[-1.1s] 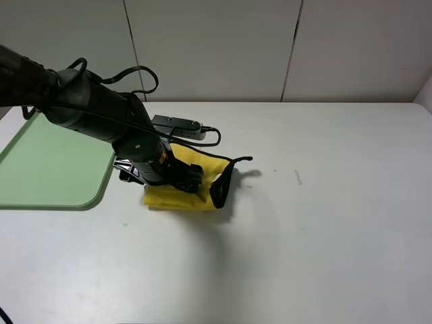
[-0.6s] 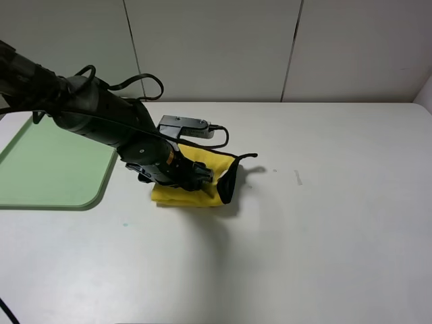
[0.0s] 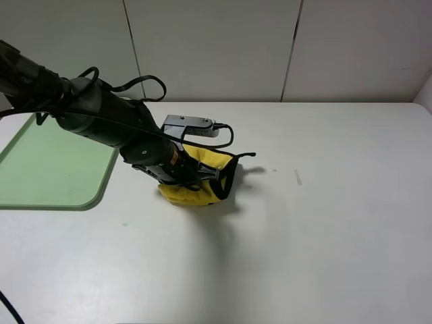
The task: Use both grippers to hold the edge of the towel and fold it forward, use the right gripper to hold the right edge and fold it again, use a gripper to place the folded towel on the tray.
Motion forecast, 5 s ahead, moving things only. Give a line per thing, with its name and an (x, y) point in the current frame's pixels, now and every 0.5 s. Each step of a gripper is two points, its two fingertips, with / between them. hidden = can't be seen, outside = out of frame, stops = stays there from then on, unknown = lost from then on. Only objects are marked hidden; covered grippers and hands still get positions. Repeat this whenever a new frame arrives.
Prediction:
yellow towel with black trim: (198, 176) (154, 166) (110, 155) (75, 150) (63, 148) (59, 153) (55, 157) stops
black robot gripper: (182, 185)/(188, 187) (139, 169)/(146, 171) (97, 154)/(103, 155) (63, 148)/(70, 150) (50, 145)/(57, 147) (34, 141)/(66, 149) (18, 138)/(71, 151) (12, 130)/(65, 144) (2, 130)/(42, 142) outside outside

